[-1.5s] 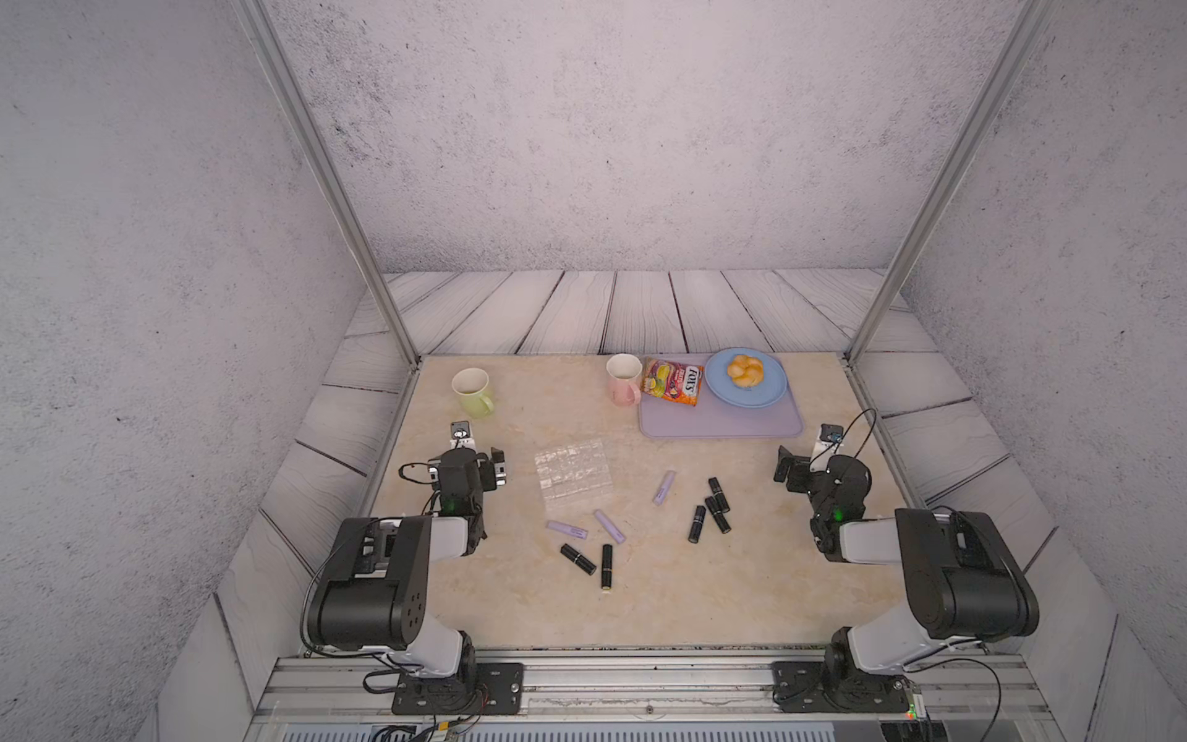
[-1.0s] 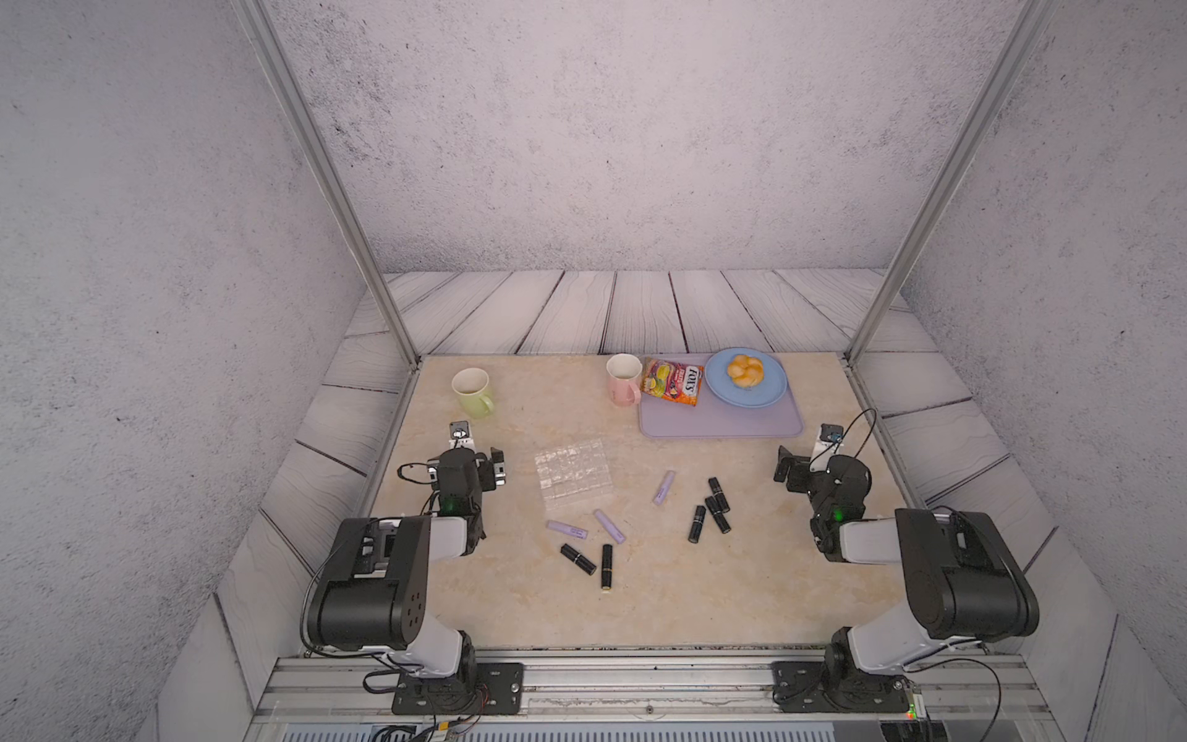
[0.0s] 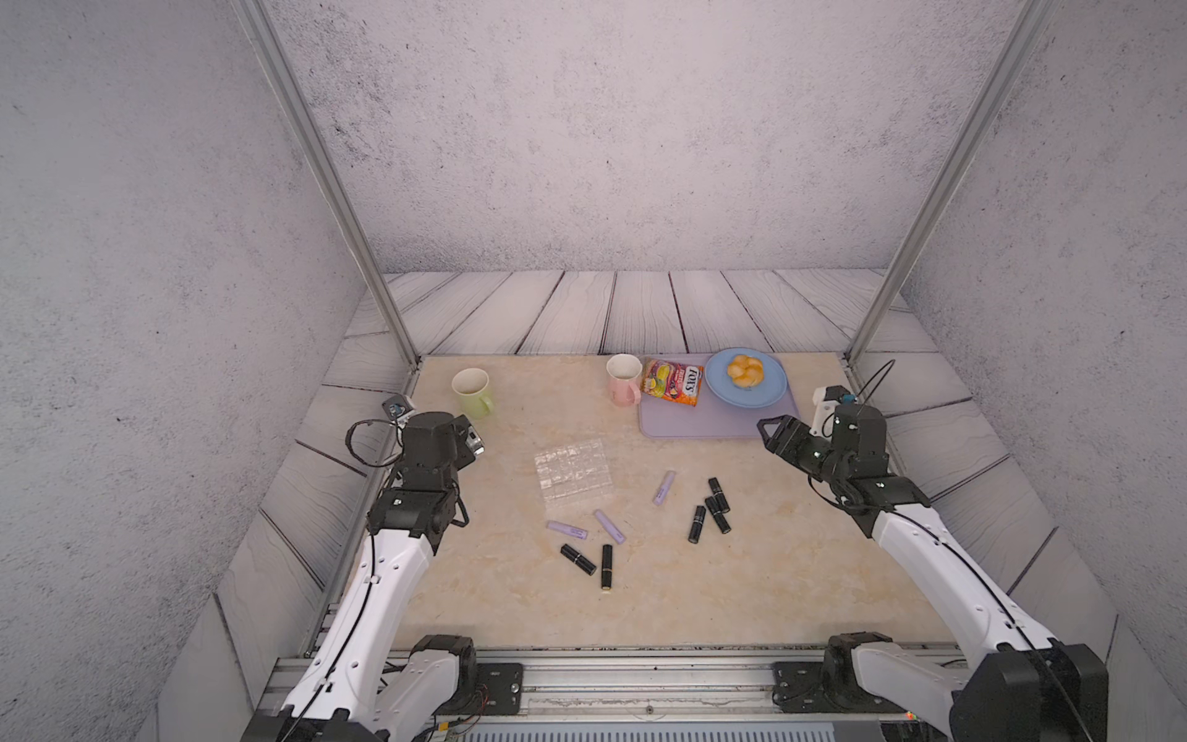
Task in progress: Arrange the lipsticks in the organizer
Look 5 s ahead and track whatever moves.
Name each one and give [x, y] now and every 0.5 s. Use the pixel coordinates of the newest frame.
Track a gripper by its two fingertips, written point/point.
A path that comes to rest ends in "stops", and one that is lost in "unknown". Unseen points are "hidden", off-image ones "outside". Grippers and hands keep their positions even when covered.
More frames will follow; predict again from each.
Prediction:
lavender lipstick: [608, 527] [608, 527] [608, 527] [609, 527] [610, 527] [613, 525] [633, 476] [633, 457] [628, 450] [621, 441] [621, 453]
robot's left gripper: [412, 452]/[460, 424] [468, 470]/[515, 448] [489, 500]/[530, 482] [472, 483]/[511, 457] [479, 482]/[512, 455] [482, 483]/[514, 457] [518, 474]/[551, 460] [592, 489]/[612, 489] [617, 476]/[629, 479] [619, 468]/[624, 471] [613, 476]/[619, 480]
robot's right gripper: [759, 423]/[780, 437] [699, 463]/[728, 470] [672, 482]/[690, 485] [606, 515]/[629, 510] [603, 522]/[618, 517] [605, 524]/[615, 520] [627, 472]/[634, 471] [628, 454]/[632, 453] [622, 445]/[624, 444] [621, 442]/[627, 442] [626, 420]/[634, 426]

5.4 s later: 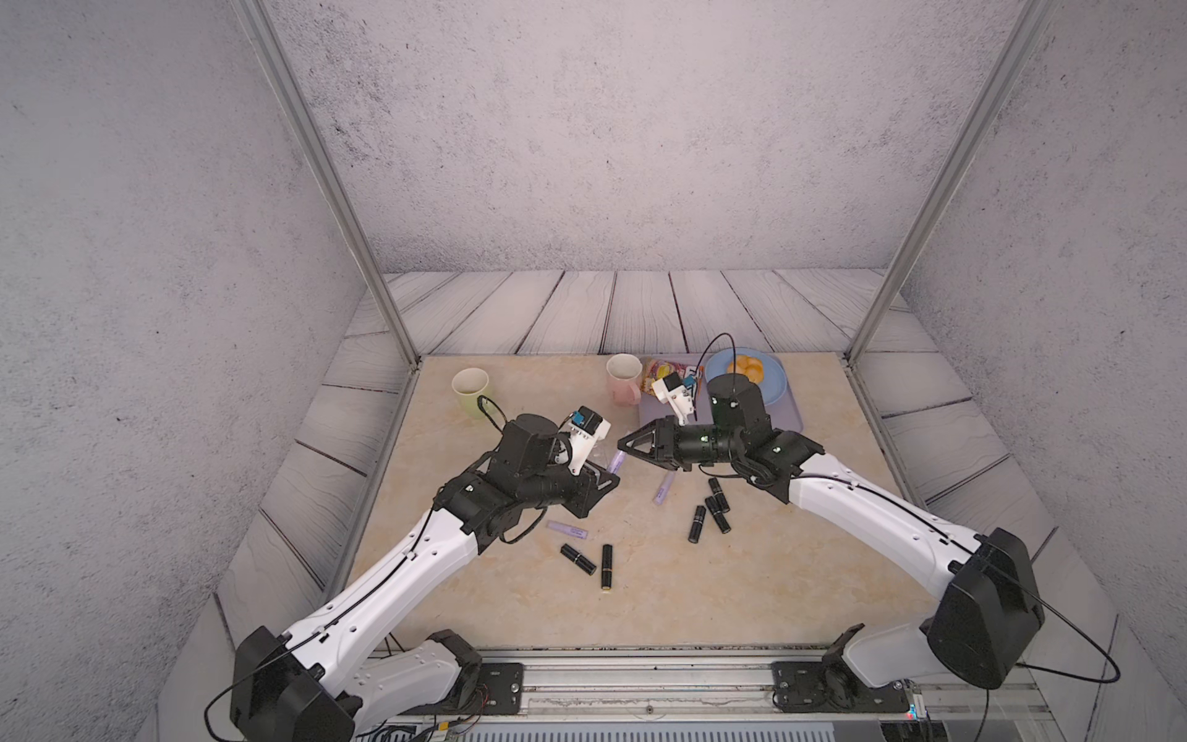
lavender lipstick: [619, 456] [630, 429] hidden hidden hidden hidden hidden hidden hidden hidden hidden
lavender lipstick: [664, 488] [664, 488] hidden hidden hidden hidden hidden hidden hidden [659, 483] [645, 472]
robot's left gripper: [611, 476]/[618, 480] [587, 459]/[615, 472] [464, 441]/[497, 421] [455, 461]/[485, 438] [452, 461]/[481, 438] [452, 461]/[481, 438] [451, 462]/[481, 439] [488, 456]/[518, 446] [547, 472]/[576, 472] stops
robot's right gripper: [619, 444]/[625, 448] [628, 430]/[631, 432] [583, 421]/[589, 420] [546, 445]/[552, 443] [532, 440]/[538, 437] [530, 448]/[536, 445] [532, 451]/[550, 442] [653, 413]/[675, 416] [668, 487]/[687, 492] [655, 477]/[674, 483] [661, 485]/[669, 487]

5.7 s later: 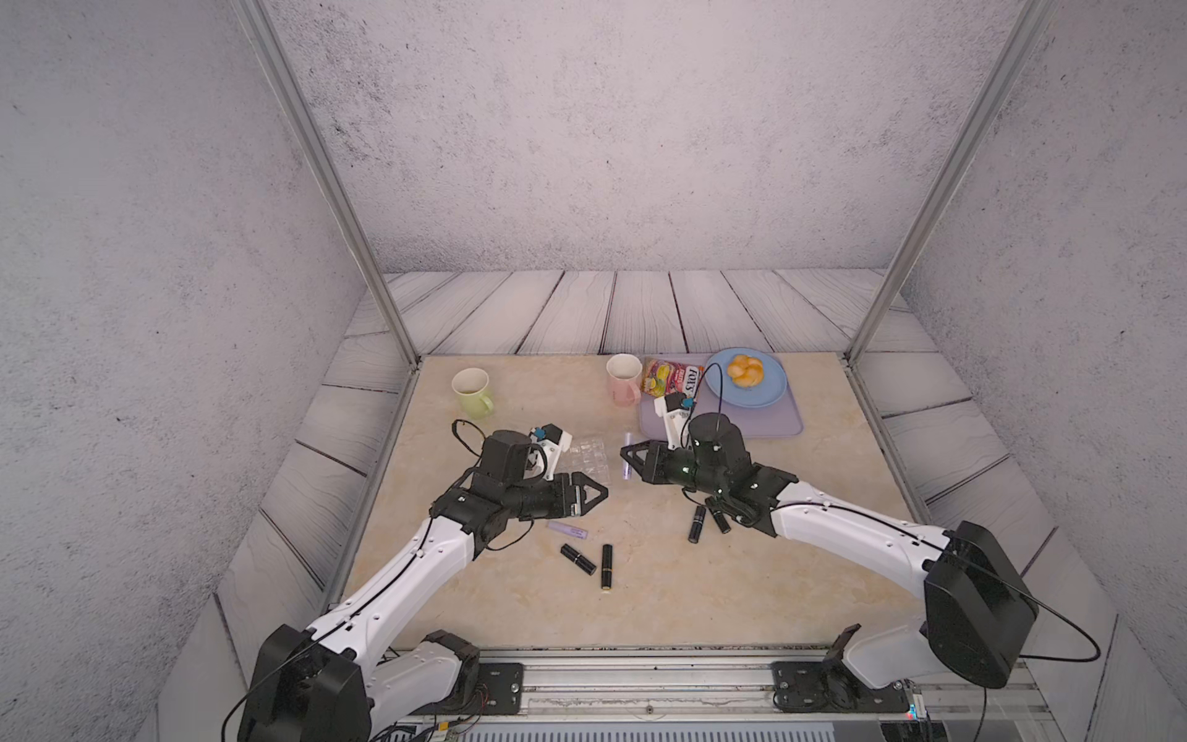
lavender lipstick: [627, 456] [610, 447] [601, 447] [598, 451] [597, 449] [601, 434] hidden [551, 441] hidden hidden [551, 453]
robot's left gripper: [586, 495]/[607, 492] [613, 479]/[623, 477] [606, 472]/[611, 473] [596, 473]/[602, 476] [593, 474]/[600, 477] [501, 438]/[536, 432] [461, 463]/[492, 446] [464, 464]/[494, 448] [466, 463]/[495, 447] [466, 464]/[494, 448] [444, 472]/[473, 454]
robot's right gripper: [622, 451]/[627, 452] [607, 446]/[610, 446] [607, 438]/[615, 442] [595, 434]/[605, 439] [590, 443]/[594, 445] [611, 401]/[615, 403] [554, 433]/[560, 431] [547, 431]/[553, 429] [547, 439]/[553, 437] [546, 439]/[566, 432] [571, 494]/[589, 483]

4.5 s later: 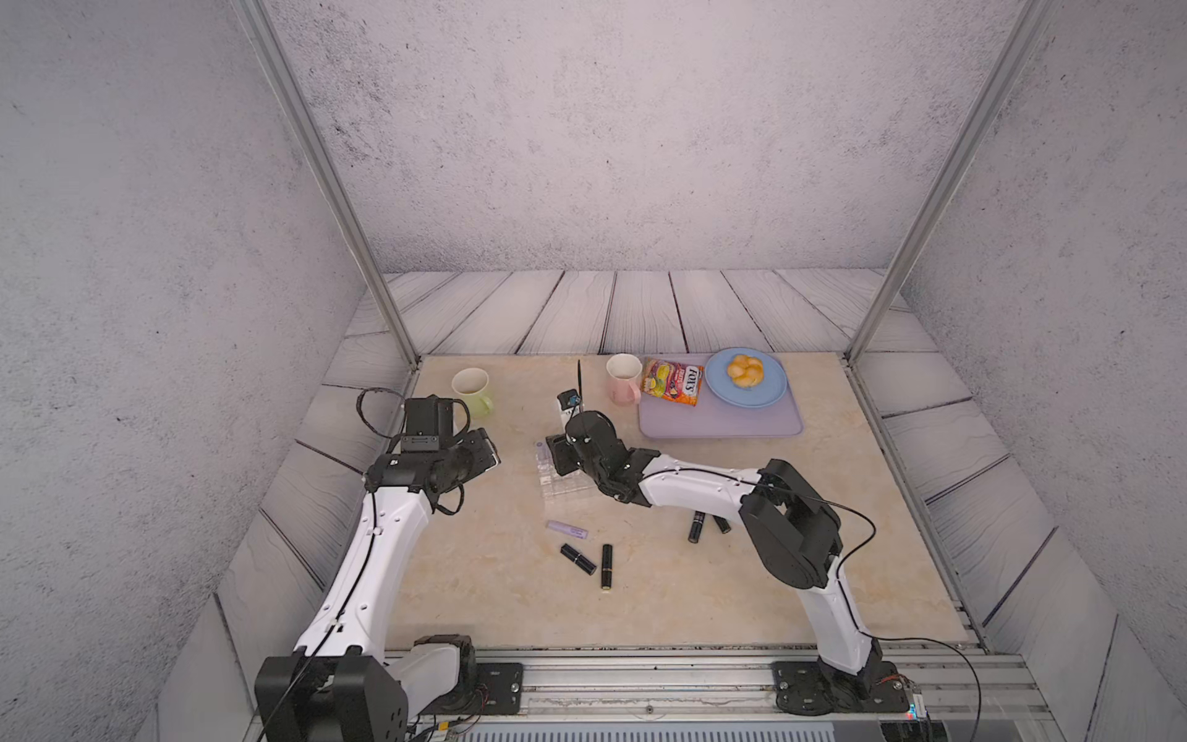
lavender lipstick: [566, 529] [566, 529] hidden [566, 529] [568, 531] hidden [662, 445] [634, 445] [612, 447] stops
robot's left gripper: [466, 464]/[494, 448] [444, 472]/[473, 454] [433, 490]/[462, 471] [430, 493]/[459, 473] [433, 492]/[461, 473] [475, 471]/[500, 456] [576, 489]/[598, 485] [614, 478]/[626, 477] [622, 465]/[627, 465] [612, 475]/[618, 477] [602, 475]/[617, 481]
robot's right gripper: [546, 439]/[566, 432] [571, 494]/[589, 483] [561, 539]/[576, 523] [553, 536]/[565, 521] [559, 525]/[565, 517] [580, 471]/[586, 466] [655, 431]/[661, 430] [623, 430]/[628, 431] [607, 437]/[613, 439] stops

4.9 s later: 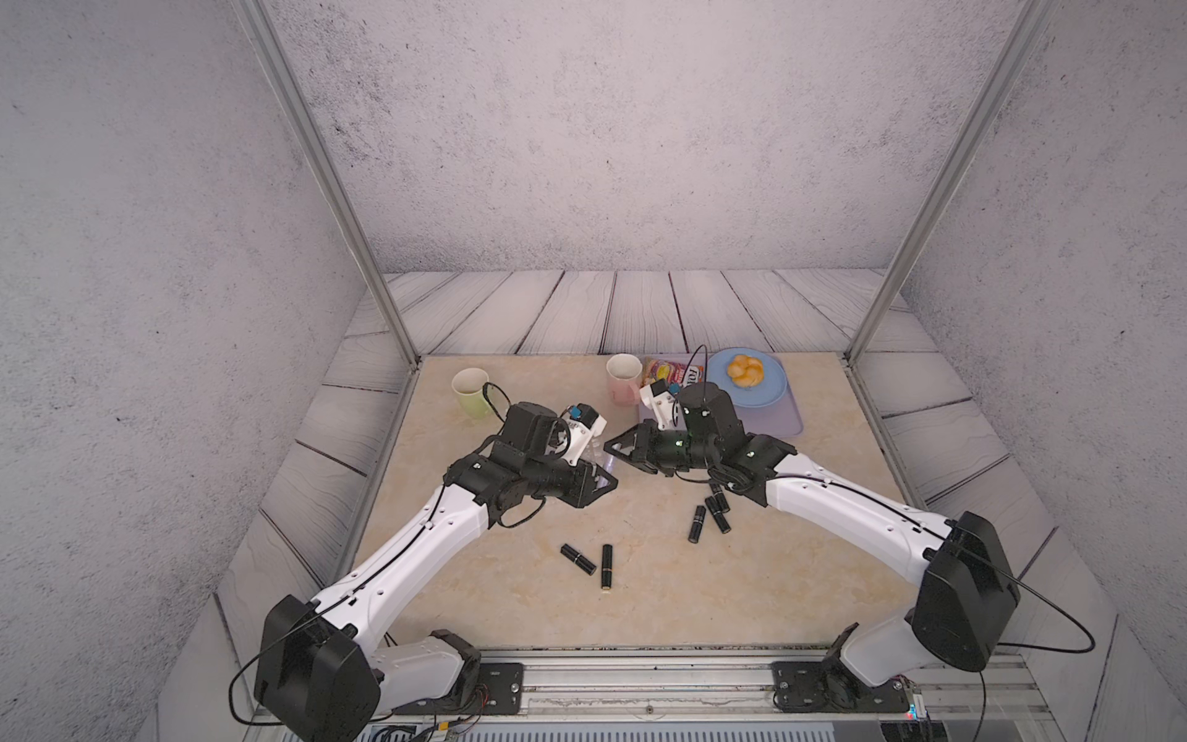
lavender lipstick: [610, 458] [625, 438] hidden hidden hidden hidden hidden hidden [564, 451] hidden hidden
robot's left gripper: [610, 480]/[616, 483] [502, 444]/[536, 437] [473, 467]/[503, 450] [476, 466]/[505, 449] [476, 466]/[505, 449] [477, 466]/[506, 449] [478, 466]/[507, 449] [477, 468]/[507, 450] [482, 448]/[516, 439] [557, 477]/[590, 478] [556, 473]/[589, 473]
robot's right gripper: [605, 447]/[609, 450] [628, 398]/[633, 400] [566, 420]/[572, 418] [557, 418]/[563, 416] [556, 418]/[562, 416] [556, 419]/[562, 417] [556, 426]/[562, 424] [559, 428]/[577, 422] [674, 429]/[693, 430] [701, 506]/[721, 507] [690, 520]/[707, 522]

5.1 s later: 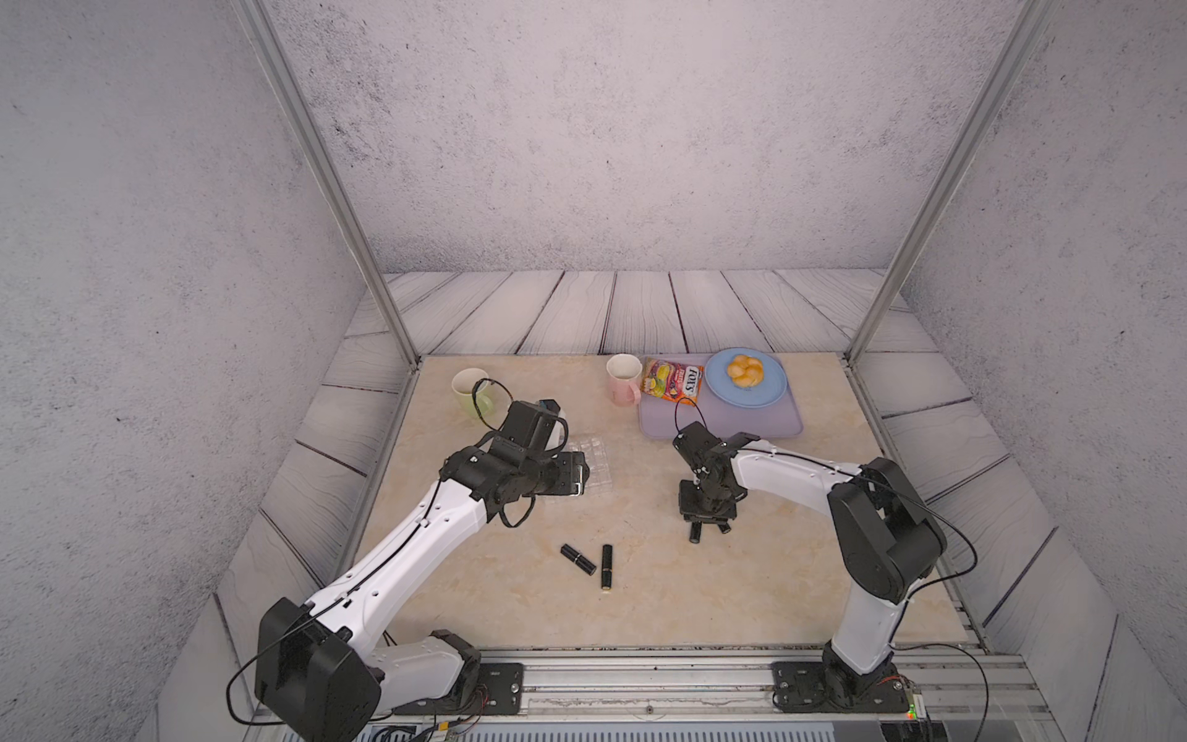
black lipstick: [697, 523] [662, 507] [627, 491] [614, 476] [607, 462] [604, 458] [603, 460] [603, 458] [618, 486] [602, 469] [587, 452]
robot's left gripper: [555, 472]/[589, 473] [553, 472]/[588, 473] [595, 496]/[611, 496] [619, 487]/[626, 489] [610, 473]/[617, 478] [596, 473]/[604, 481] [595, 472]/[604, 480] [584, 463]/[605, 479] [521, 452]/[558, 458] [501, 451]/[539, 450] [493, 450]/[531, 444]
robot's right gripper: [687, 518]/[703, 520] [678, 509]/[686, 510] [619, 485]/[624, 481] [610, 468]/[614, 463] [612, 464]/[621, 455] [617, 448]/[632, 440] [603, 459]/[616, 454] [603, 448]/[609, 446] [606, 478]/[611, 468] [591, 433]/[598, 427] [576, 423]/[583, 419]

